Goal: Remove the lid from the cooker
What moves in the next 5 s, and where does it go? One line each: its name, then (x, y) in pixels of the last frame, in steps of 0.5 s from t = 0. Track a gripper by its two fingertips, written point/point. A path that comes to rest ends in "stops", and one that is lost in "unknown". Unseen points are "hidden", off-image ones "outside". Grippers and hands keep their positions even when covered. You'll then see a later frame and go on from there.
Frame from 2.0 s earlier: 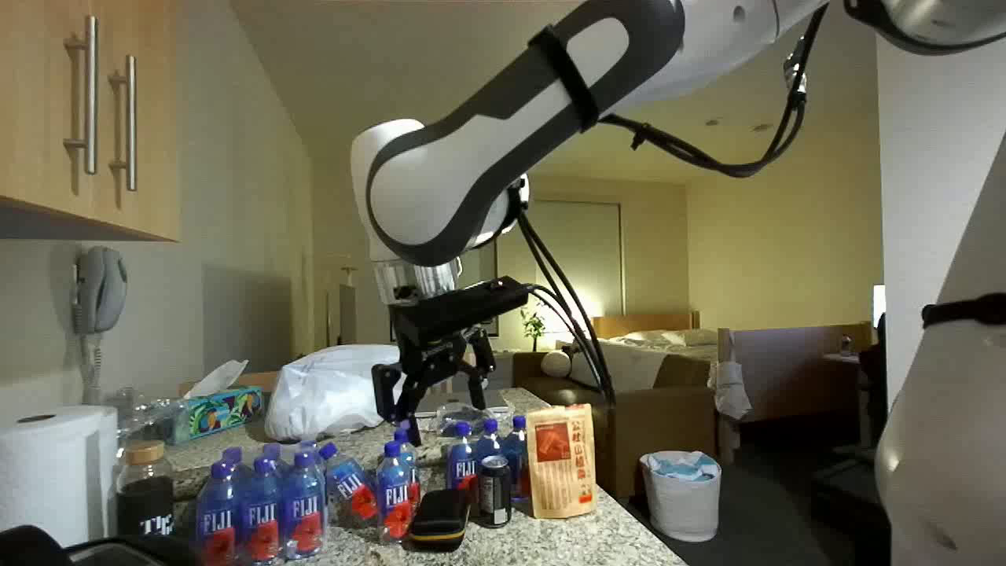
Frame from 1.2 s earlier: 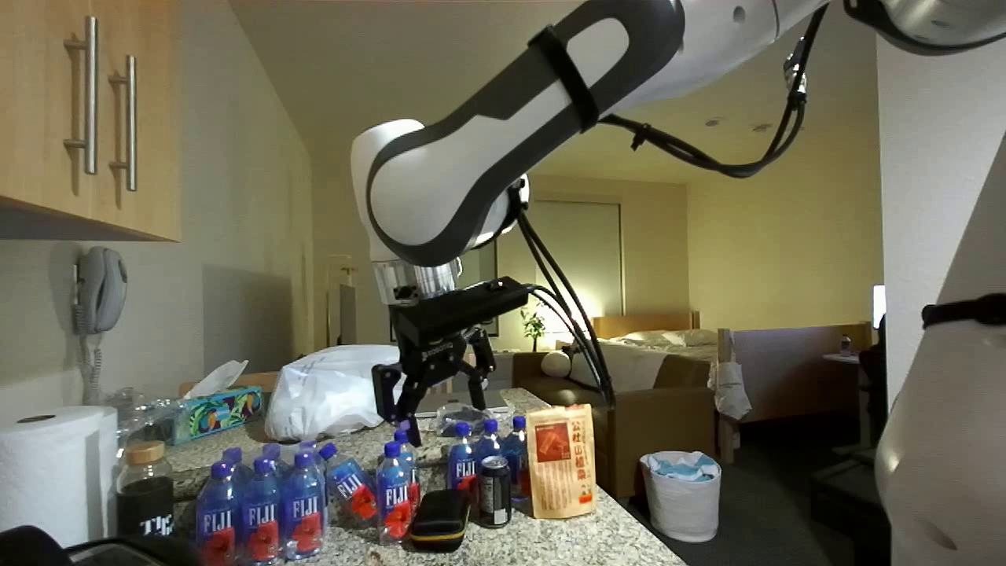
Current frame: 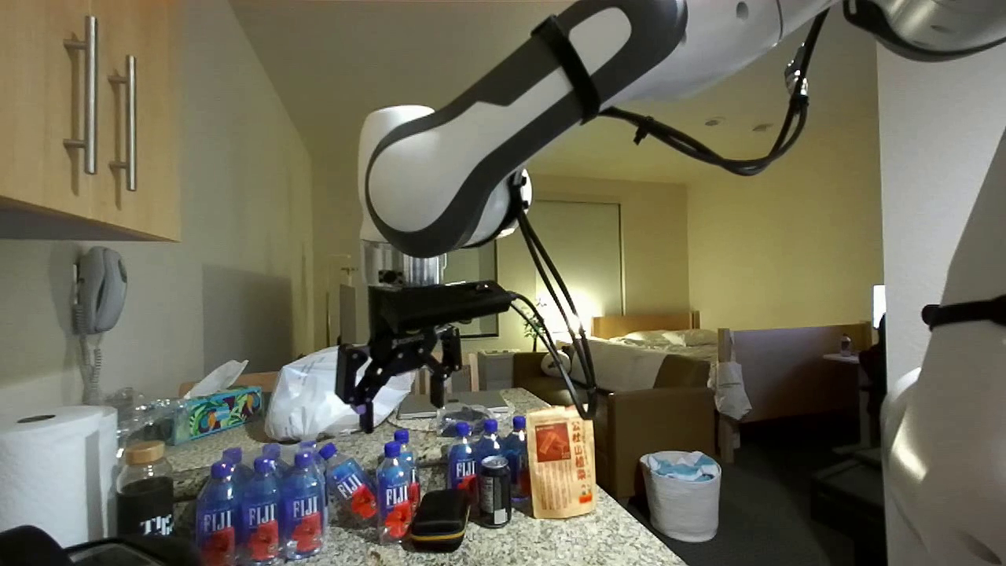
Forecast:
gripper: (434, 405)/(370, 428) (405, 339)/(354, 337) (408, 307)/(364, 298) (404, 318)/(359, 310) (337, 383)/(287, 370) (246, 419)/(197, 393) (234, 424)/(185, 398) (155, 494)/(89, 466) (63, 536)/outside outside outside

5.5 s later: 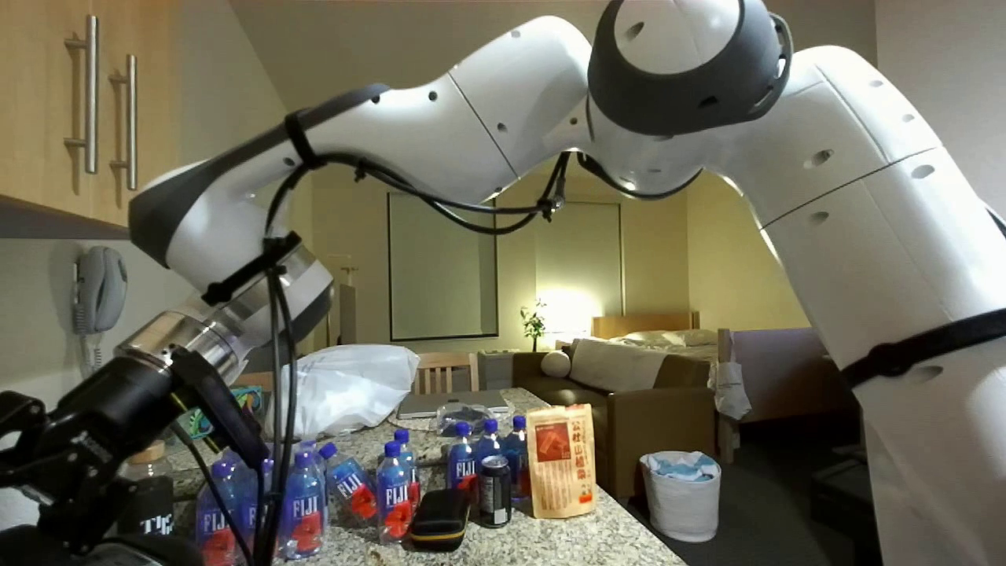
black cooker lid: (75, 553) (75, 553) (75, 553) (78, 548) (83, 539) (87, 530) (80, 535) (64, 535) (66, 520) (116, 504) (207, 501)
gripper: outside outside outside outside outside outside outside outside outside (47, 484)/(43, 482) (180, 435)/(177, 432)

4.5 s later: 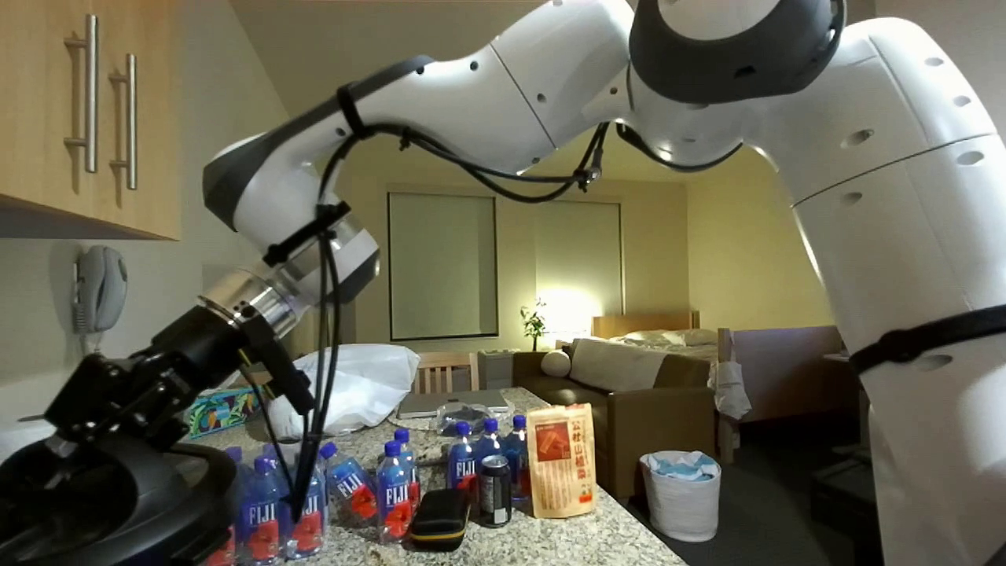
black cooker lid: (110, 505) (201, 501) (285, 498) (334, 497) (346, 503) (396, 500) (440, 509) (472, 529) (507, 549) stops
gripper: (36, 489)/(32, 488) (172, 435)/(169, 432) (289, 460)/(286, 458) (316, 448)/(314, 446) (320, 459)/(317, 457) (380, 466)/(378, 464) (430, 468)/(429, 466) (457, 511)/(456, 509) (480, 549)/(478, 547) outside (495, 560)/(489, 555)

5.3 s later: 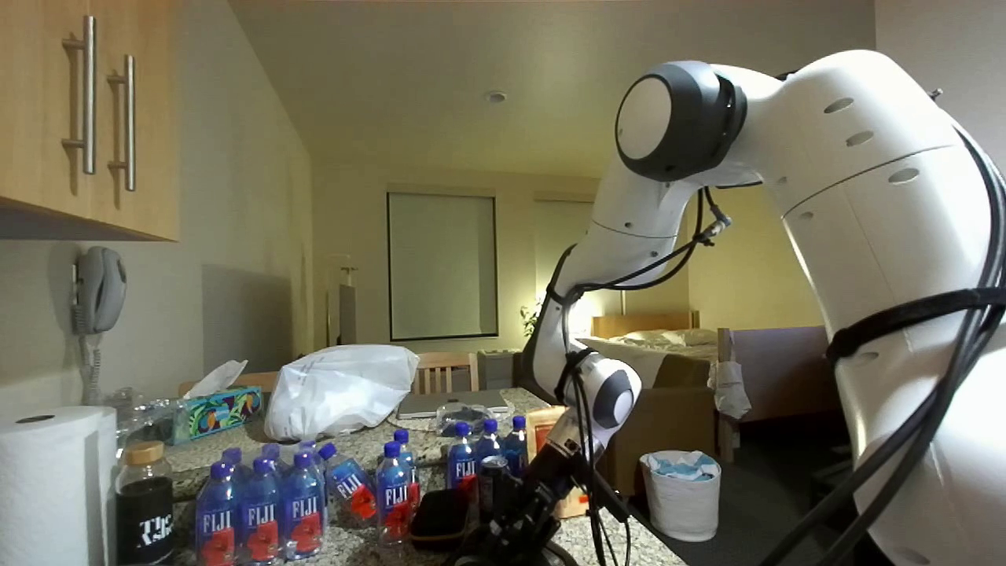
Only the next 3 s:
gripper: (501, 564)/(486, 552) (513, 554)/(484, 532) (549, 530)/(518, 513) (566, 449)/(540, 444) (544, 372)/(515, 375) (515, 393)/(476, 406) (512, 402)/(472, 415)

